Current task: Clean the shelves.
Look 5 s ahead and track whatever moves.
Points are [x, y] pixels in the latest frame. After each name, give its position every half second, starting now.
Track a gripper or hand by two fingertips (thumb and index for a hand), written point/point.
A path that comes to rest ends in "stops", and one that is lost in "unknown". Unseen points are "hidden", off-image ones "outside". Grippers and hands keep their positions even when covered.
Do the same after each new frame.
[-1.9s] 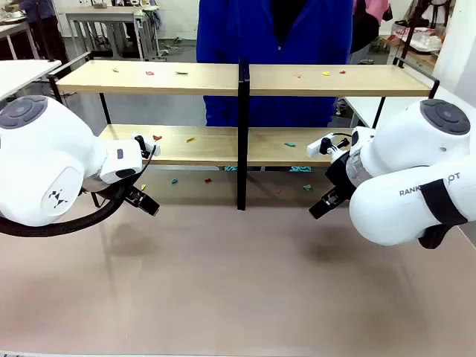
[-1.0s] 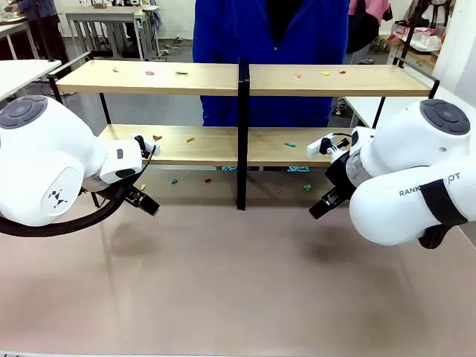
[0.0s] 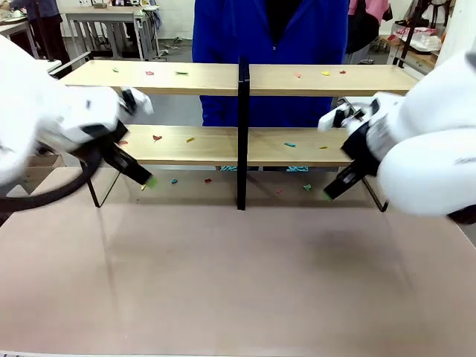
teal microfiber duster: [297, 169] [296, 169] [288, 168] [290, 127] [303, 59] [309, 15] [303, 6] [319, 4] [330, 12] [334, 20] [334, 20]
hand on the right: outside outside [299, 131]/[303, 140] [297, 96]/[299, 104] [294, 37]/[291, 43] [295, 1]/[290, 6] [302, 0]/[297, 4] [303, 2]/[301, 11] [303, 5]/[301, 15] [304, 8]/[300, 19] [304, 9]/[299, 20]
robot's left gripper: [153, 187]/[130, 168] [91, 140]/[74, 116] [40, 107]/[26, 91] outside outside outside outside stops
robot's right gripper: [347, 176]/[322, 196] [396, 136]/[370, 159] [414, 126]/[390, 139] outside/[455, 95] [474, 82]/[450, 93] [471, 84]/[447, 94] outside/[461, 59] [475, 55]/[451, 55] [475, 55]/[450, 56] [474, 55]/[450, 55] [392, 28]/outside

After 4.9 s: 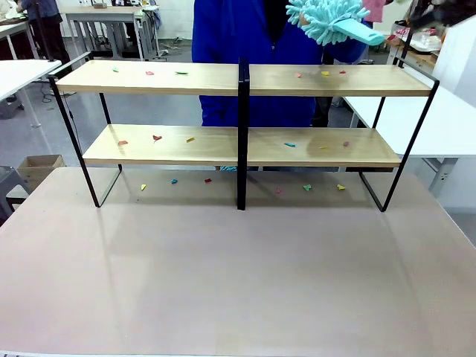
teal microfiber duster: [228, 168] [228, 168] [228, 168] [228, 168] [228, 168] [228, 168] [226, 168] [225, 168] hidden hidden [234, 143]
hand on the right: [304, 9]/[300, 20] [302, 9]/[298, 20] [301, 9]/[297, 20] [301, 9]/[297, 20] [302, 9]/[299, 20] [294, 10]/[298, 26] [300, 76]/[305, 86] [306, 141]/[311, 147] [306, 168]/[312, 171] [295, 168]/[302, 171] [278, 159]/[284, 162]
robot's right gripper: [408, 30]/outside [381, 42]/[367, 0] [345, 50]/[331, 3] [336, 35]/[329, 13] [334, 28]/[332, 23] [336, 34]/[334, 28] [344, 27]/[342, 21] outside outside outside outside

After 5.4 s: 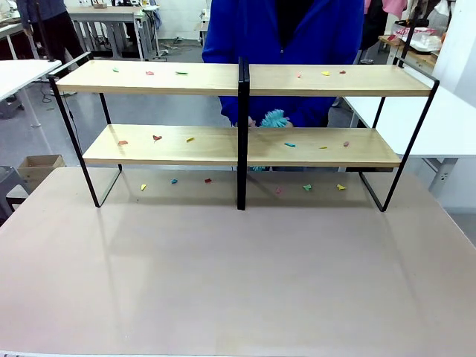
teal microfiber duster: hidden [446, 68] [444, 146] [423, 191] [375, 190] [346, 170] [380, 166] [416, 205] [337, 193] [276, 184] [251, 177]
teal microfiber duster: [268, 135] [269, 123] [262, 63] [246, 29] [219, 37] [180, 41] [134, 40] [107, 39] [101, 38] [100, 24] [135, 39]
small green paper scrap: [115, 70] [115, 70] [115, 70] [115, 70] [115, 70] [115, 70] [115, 70] hidden [107, 174] stops
pink-red paper scrap: [150, 73] [150, 73] [150, 73] [150, 73] [150, 73] [150, 73] hidden hidden [83, 182] [86, 191] [86, 191]
long green paper scrap: [181, 73] [181, 73] [181, 73] [181, 73] [181, 73] [181, 73] hidden hidden hidden [98, 177] [98, 177]
hand on the left: [254, 123]/[251, 131] [245, 120]/[238, 128] [241, 77]/[236, 86] [231, 43]/[227, 53] [214, 23]/[205, 32] [188, 10]/[186, 22] [154, 9]/[166, 27] [132, 8]/[144, 26] [124, 6]/[137, 24] [125, 4]/[135, 17] [147, 26]/[148, 32]
hand on the right: [284, 123]/[286, 131] [289, 119]/[296, 127] outside outside outside outside outside outside outside outside outside
robot's right gripper: outside outside outside outside [402, 188]/[402, 193] [401, 156]/[400, 159] outside outside [392, 200]/[389, 203] [308, 196]/[302, 198] [260, 191]/[254, 192]

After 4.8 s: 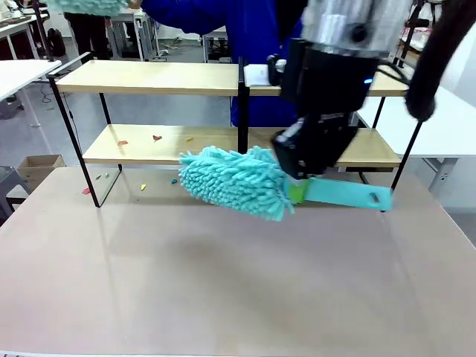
teal microfiber duster: [281, 186] [207, 164] [201, 154] [195, 145] [188, 143] [181, 153] [165, 160] [130, 162] [95, 158] [107, 154] [109, 142]
teal microfiber duster: [95, 3] [195, 93] [208, 122] [221, 151] [247, 165] [274, 160] hidden [275, 120] [294, 122] [320, 123] [346, 123]
orange-red paper scrap: [123, 143] [123, 143] [123, 143] [123, 143] [123, 143] [123, 143] [123, 143] [115, 159] [97, 198] [94, 206] [94, 206]
red paper scrap: [157, 138] [157, 138] [157, 138] [157, 138] [157, 138] [157, 138] [157, 138] hidden [91, 190] stops
hand on the left: [128, 1]/[134, 7] [175, 64]/[168, 70] outside outside outside outside outside outside [289, 95]/[283, 104] [305, 98]/[300, 106] [324, 100]/[320, 108]
robot's right gripper: [298, 196]/[292, 198] [218, 179]/[210, 178] [210, 163]/[204, 160] [205, 161]/[199, 159] [187, 155]/[182, 153] [185, 162]/[179, 160] [171, 170]/[166, 168] [127, 180]/[122, 178] [90, 180]/[84, 178] [115, 169]/[109, 166] [116, 154]/[110, 149]

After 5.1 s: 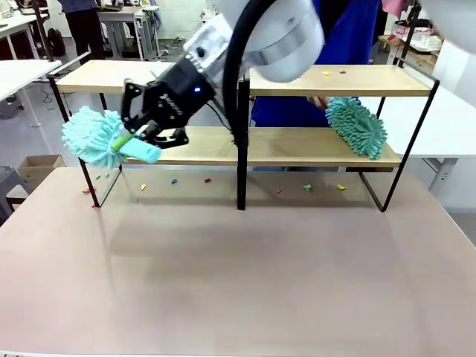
teal microfiber duster: [109, 139] [195, 137] [234, 110] [260, 84] [285, 57] [182, 158] [174, 161] [153, 155] [152, 153] [151, 152] [137, 169]
teal microfiber duster: [351, 123] [370, 123] hidden hidden hidden hidden hidden hidden hidden hidden [272, 58]
hand on the left: [328, 100]/[324, 109] [339, 101]/[334, 109] [309, 119]/[305, 125] [271, 140]/[267, 146] [233, 162]/[229, 166] outside outside outside outside outside outside
robot's right gripper: [123, 154]/[117, 150] [217, 150]/[211, 144] [293, 74]/[290, 68] [326, 53]/[324, 47] [310, 68]/[308, 63] [218, 182]/[213, 180] [202, 199]/[197, 198] [173, 178]/[168, 177] [177, 171]/[172, 170] [165, 172]/[159, 171] [153, 185]/[148, 186]

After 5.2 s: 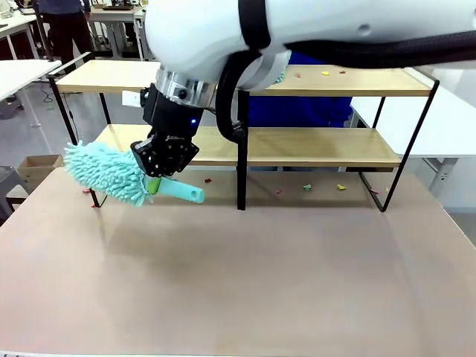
teal microfiber duster: [131, 176] [185, 139] [239, 102] [274, 100] [402, 118] hidden hidden hidden hidden hidden hidden
teal microfiber duster: [272, 58] [317, 56] [361, 55] [402, 52] [385, 19] [306, 115] hidden hidden hidden hidden hidden
light pink paper scrap: [298, 75] hidden hidden hidden [385, 196] stops
yellow paper scrap: [326, 73] hidden hidden hidden [396, 190] stops
small red paper scrap: [342, 72] hidden hidden hidden [385, 184] stops
hand on the left: outside outside outside outside [350, 21]/[348, 29] [289, 103]/[286, 110] [264, 126]/[260, 132] [239, 149]/[234, 153] [219, 167]/[213, 170] outside outside
robot's right gripper: [156, 189]/[151, 190] [179, 178]/[174, 178] [259, 129]/[255, 127] [315, 117]/[312, 115] outside outside outside outside outside outside outside

